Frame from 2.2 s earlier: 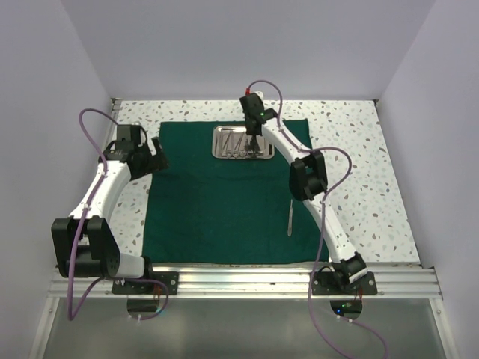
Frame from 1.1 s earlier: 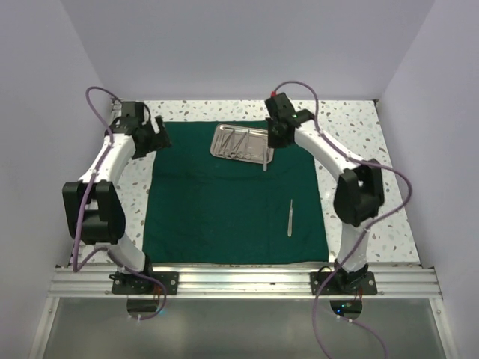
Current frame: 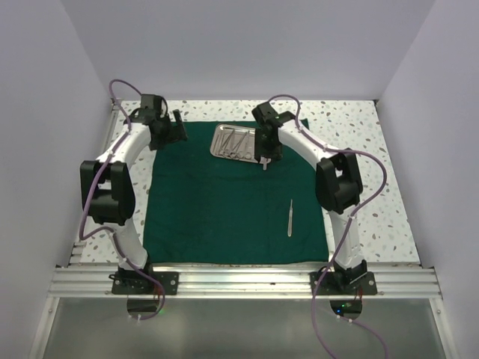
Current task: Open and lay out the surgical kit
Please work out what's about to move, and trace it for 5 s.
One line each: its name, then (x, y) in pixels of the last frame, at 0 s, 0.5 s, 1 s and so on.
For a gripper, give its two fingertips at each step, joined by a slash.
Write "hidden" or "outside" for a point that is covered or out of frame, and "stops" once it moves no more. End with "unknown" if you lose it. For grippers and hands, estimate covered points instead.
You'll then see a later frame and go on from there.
flat steel scalpel handle: (266, 153) (266, 153) (266, 153) (264, 153) hidden hidden (290, 222) stops
robot's left gripper: (165, 146)/(185, 139) (164, 144)/(185, 137) (164, 145)/(185, 137) (164, 145)/(185, 138) (164, 145)/(185, 138) (170, 128)/(189, 120) (189, 135)/(208, 129) (189, 135)/(207, 129) (203, 144)/(220, 140) (203, 143)/(211, 142) (211, 145)/(212, 145)
robot's right gripper: (260, 161)/(270, 162) (257, 167)/(267, 167) (258, 167)/(268, 167) (264, 166)/(264, 166) (267, 162)/(268, 162) (285, 204)/(286, 204) (288, 232)/(292, 233) (274, 210)/(295, 208) (275, 199)/(293, 194) (277, 192)/(294, 188) (287, 185)/(302, 183)

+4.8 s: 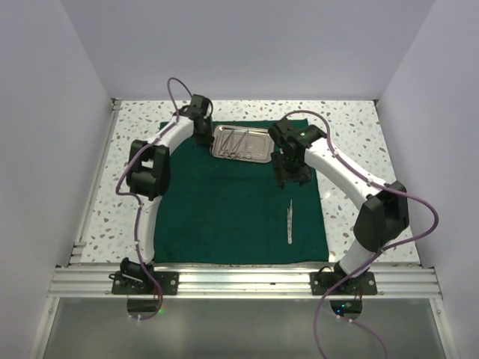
steel instrument tray: (242, 144) (243, 143) (240, 150) (235, 159) stops
steel surgical scissors: (244, 148) (245, 147) (249, 153) (254, 162) stops
ring-handled steel forceps: (239, 146) (239, 146) (240, 153) (242, 162) stops
ring-handled steel forceps: (230, 145) (230, 145) (232, 153) (233, 162) stops
steel tweezers: (227, 141) (226, 142) (223, 150) (219, 159) stops
robot's left gripper: (207, 145)/(212, 144) (212, 146)/(212, 146) (206, 152)/(206, 152) (194, 162)/(209, 163) (194, 163)/(209, 163) (192, 164)/(206, 163) (183, 163)/(197, 162) stops
robot's right gripper: (283, 187)/(299, 185) (289, 182)/(303, 181) (281, 167)/(293, 167) (258, 148)/(267, 148) (257, 154)/(263, 155) (256, 147)/(261, 147) (261, 148)/(261, 148) (262, 148)/(262, 148) (262, 141)/(262, 141) (256, 140)/(270, 139) (255, 170)/(267, 168)

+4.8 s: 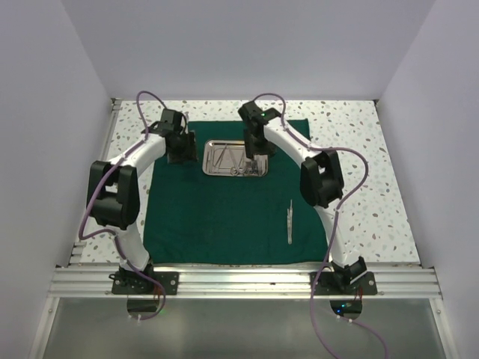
robot's right gripper: (254, 159)/(267, 157) (258, 170)/(265, 169) (260, 170)/(265, 169) (254, 169)/(259, 168) (248, 159)/(254, 158) (249, 161)/(256, 160) (253, 168)/(259, 167) (256, 167)/(258, 167) (255, 160)/(255, 160) (252, 155)/(259, 154) (247, 155)/(252, 155)

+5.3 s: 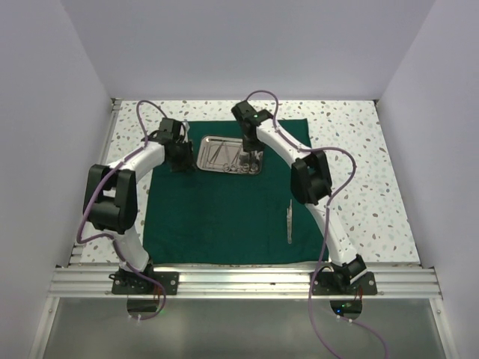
steel surgical scissors: (250, 159) (251, 154) (251, 150) (251, 150) (251, 151) (251, 153) (259, 147) (261, 202) (254, 227) (249, 232) (250, 236)
steel tweezers: (216, 153) (217, 160) stops
robot's left gripper: (186, 170)/(195, 169) (186, 170)/(195, 169) (185, 169)/(194, 168) (185, 169)/(193, 168) (185, 169)/(194, 168) (185, 168)/(194, 167) (187, 164)/(195, 163) (190, 158)/(198, 156) (188, 152)/(200, 150) (183, 152)/(195, 150) (184, 160)/(195, 158)
robot's right gripper: (252, 152)/(257, 151) (251, 146)/(256, 146) (244, 139)/(249, 139) (244, 143)/(249, 142) (249, 144)/(249, 144) (251, 143)/(251, 143) (258, 128)/(258, 128) (259, 208)/(259, 208) (255, 212)/(255, 212) (246, 219)/(252, 220) (227, 183)/(248, 181)

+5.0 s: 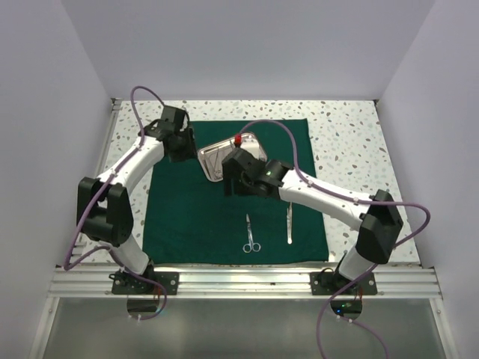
ring-handled steel forceps: hidden (237, 157) (240, 158) (243, 157) (243, 157) (243, 157) (243, 156) (243, 151) (246, 182) (249, 215) (251, 232)
robot's left gripper: (185, 159)/(195, 157) (189, 168)/(197, 167) (193, 161)/(201, 160) (196, 151)/(204, 149) (190, 150)/(198, 149) (184, 162)/(193, 160) (173, 161)/(182, 159) (176, 164)/(184, 162) (176, 163)/(184, 161) (181, 154)/(188, 152) (183, 143)/(191, 141)
robot's right gripper: (229, 188)/(250, 186) (223, 157)/(240, 154) (226, 147)/(242, 145) (250, 144)/(262, 145) (236, 142)/(248, 142) (239, 142)/(246, 142) (244, 141)/(244, 141) (243, 135)/(243, 135) (253, 123)/(253, 123) (249, 197)/(249, 197) (243, 211)/(254, 211)

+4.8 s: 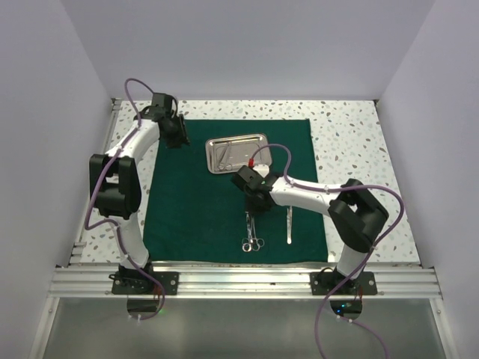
steel tweezers: (222, 155) (222, 155) (221, 155) (220, 156) (218, 156) (216, 151) (207, 190) (201, 222) (200, 227) stops
robot's left gripper: (181, 146)/(189, 144) (195, 129)/(203, 127) (215, 140)/(223, 140) (216, 155)/(223, 155) (218, 154)/(218, 154) (220, 138)/(220, 138) (203, 183)/(203, 183) (197, 224)/(197, 224) (205, 179)/(219, 177) (210, 133)/(219, 132) (210, 135)/(217, 135)
robot's right gripper: (252, 211)/(252, 211) (232, 193)/(248, 193) (262, 169)/(279, 170) (273, 171)/(289, 171) (274, 169)/(289, 169) (271, 161)/(285, 161) (282, 170)/(296, 172) (295, 189)/(309, 191) (300, 193)/(315, 194) (295, 183)/(310, 185) (290, 173)/(306, 174)

